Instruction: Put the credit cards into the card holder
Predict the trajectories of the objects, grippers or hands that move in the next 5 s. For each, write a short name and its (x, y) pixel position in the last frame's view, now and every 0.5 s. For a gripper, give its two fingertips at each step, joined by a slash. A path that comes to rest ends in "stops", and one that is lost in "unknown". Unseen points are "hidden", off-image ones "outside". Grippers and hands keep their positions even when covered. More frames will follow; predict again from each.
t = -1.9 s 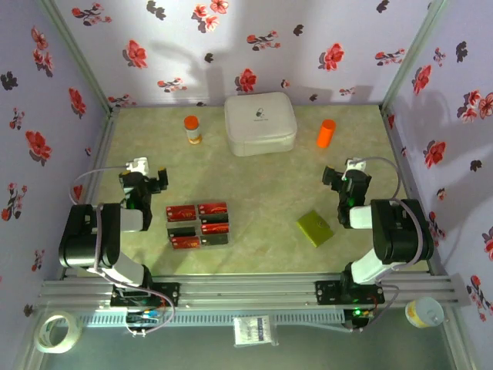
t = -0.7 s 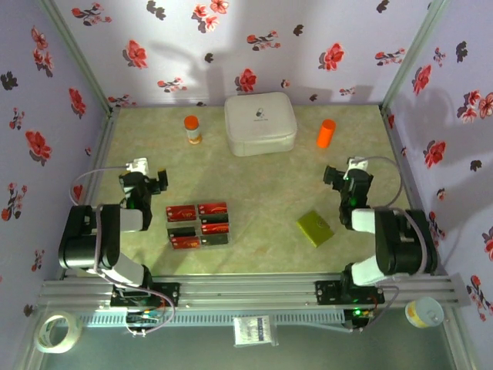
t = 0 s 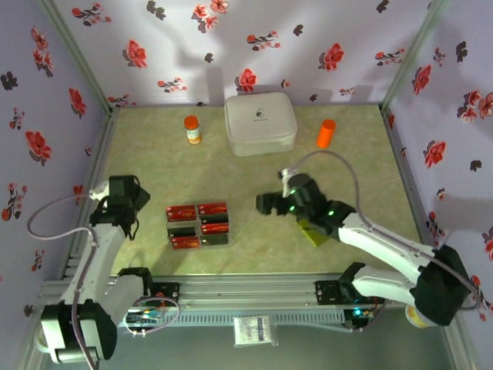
clear stand with red and black cards: (198, 226) (198, 226) (198, 226) (206, 210) (221, 196) (235, 182) (238, 180) (242, 180) (249, 182) stops
robot's left gripper: (115, 216)/(135, 194) (122, 240)/(142, 218) (130, 238)/(152, 218) (140, 228)/(162, 210) (162, 202)/(185, 187) (176, 190)/(199, 176) (171, 201)/(194, 187) (180, 201)/(203, 188) (191, 208)/(215, 197) (177, 211)/(201, 197) (183, 204)/(208, 194)
robot's right gripper: (260, 197)/(282, 193) (226, 248)/(246, 229) (227, 244)/(248, 226) (236, 223)/(259, 210) (251, 205)/(275, 197) (257, 205)/(282, 197) (267, 201)/(294, 196) (281, 204)/(307, 204) (293, 206)/(317, 212) (315, 224)/(327, 234) (320, 238)/(325, 245)

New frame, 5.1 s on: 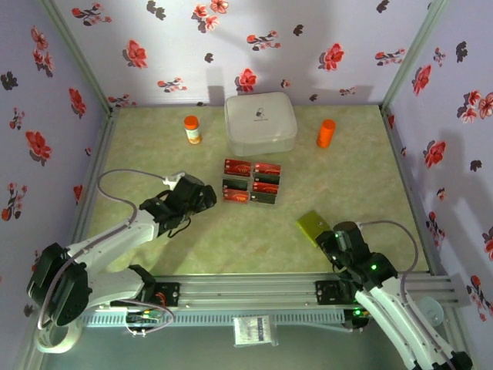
green card holder wallet: (315, 228) (314, 227) (313, 226) (311, 224) (307, 217) (294, 185) (265, 161) (249, 156) (249, 158) (241, 172) (238, 183)
robot's left gripper: (183, 204)/(208, 194) (185, 204)/(210, 193) (186, 205)/(211, 195) (186, 205)/(211, 195) (188, 203)/(213, 191) (205, 190)/(225, 175) (233, 175)/(243, 154) (241, 164)/(244, 143) (240, 153)/(241, 145) (235, 160)/(236, 158) (233, 172)/(234, 171)
robot's right gripper: (320, 238)/(325, 245) (320, 235)/(324, 241) (319, 232)/(323, 238) (321, 236)/(321, 236) (316, 225)/(316, 225) (309, 189)/(309, 190) (276, 161)/(277, 161) (258, 158)/(258, 158) (262, 163)/(262, 163) (270, 170)/(277, 177) (263, 183)/(279, 183)

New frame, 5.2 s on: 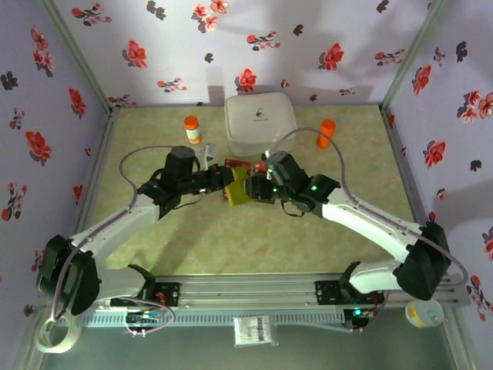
green card holder wallet: (239, 186) (239, 186) (239, 186) (240, 187) (240, 187) (241, 183) (243, 177) (244, 172) (245, 179) (246, 189) (249, 202)
robot's left gripper: (235, 176)/(237, 176) (235, 177)/(236, 176) (234, 180)/(235, 179) (233, 181)/(234, 180) (234, 181)/(235, 180) (236, 170)/(237, 169) (238, 161)/(238, 160) (239, 162)/(239, 161) (240, 163)/(240, 162) (225, 174)/(232, 166) (211, 193)/(227, 186)
robot's right gripper: (250, 185)/(266, 183) (243, 183)/(250, 182) (274, 194)/(275, 194) (271, 185)/(289, 189) (245, 178)/(260, 182) (253, 174)/(260, 177) (253, 164)/(258, 170) (253, 163)/(254, 164) (255, 165)/(255, 165) (262, 192)/(262, 192) (264, 211)/(265, 212)

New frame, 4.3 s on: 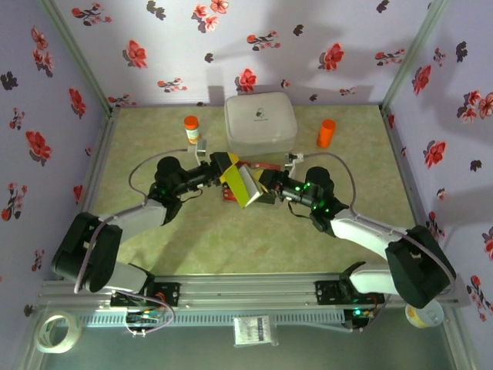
green card holder wallet: (245, 184) (248, 197) (251, 210) (249, 208) (246, 215) (249, 220) (253, 222) stops
robot's left gripper: (235, 168)/(238, 158) (216, 186)/(229, 178) (211, 194)/(227, 187) (208, 196)/(226, 189) (208, 201)/(231, 199) (206, 208)/(231, 207) (204, 209)/(230, 207) (219, 197)/(244, 196) (238, 197)/(264, 202) (240, 202)/(266, 211) (237, 203)/(262, 213)
robot's right gripper: (255, 175)/(255, 175) (264, 207)/(265, 207) (264, 208)/(264, 208) (261, 196)/(262, 196) (259, 204)/(259, 204) (268, 214)/(269, 214) (270, 218)/(270, 218) stops

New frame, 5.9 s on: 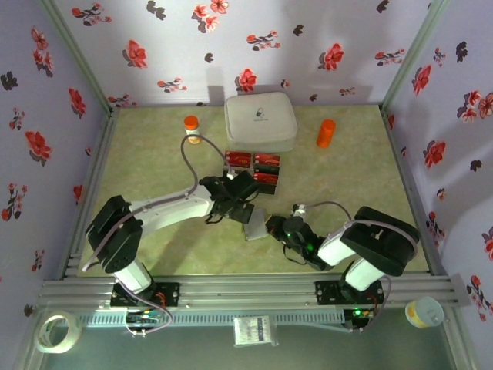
green card holder wallet: (255, 224) (247, 224) (247, 224) (247, 224) (247, 224) (247, 224) (245, 224) (243, 225) stops
robot's left gripper: (216, 202)/(243, 212) (206, 211)/(232, 220) (206, 208)/(232, 217) (206, 207)/(232, 217) (205, 205)/(231, 214) (199, 203)/(225, 210) (202, 211)/(229, 214) (197, 221)/(224, 222) stops
robot's right gripper: (268, 219)/(269, 220) (268, 219)/(269, 220) (268, 217)/(271, 220) (276, 205)/(277, 206) (254, 213)/(254, 213) (239, 215)/(239, 215) (237, 215)/(237, 215) (244, 217)/(244, 217) (252, 221)/(253, 221) (238, 211)/(238, 211) (236, 221)/(236, 221)

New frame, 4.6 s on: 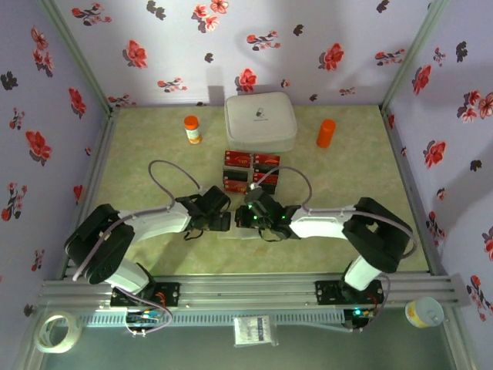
robot's right gripper: (237, 215)/(237, 215) (236, 221)/(236, 221) (236, 220)/(236, 221) (244, 225)/(245, 225) (254, 209)/(257, 210) (252, 180)/(265, 175) (245, 176)/(257, 168) (235, 172)/(246, 163) (236, 170)/(240, 166) (235, 169)/(235, 169) (232, 164)/(232, 163)

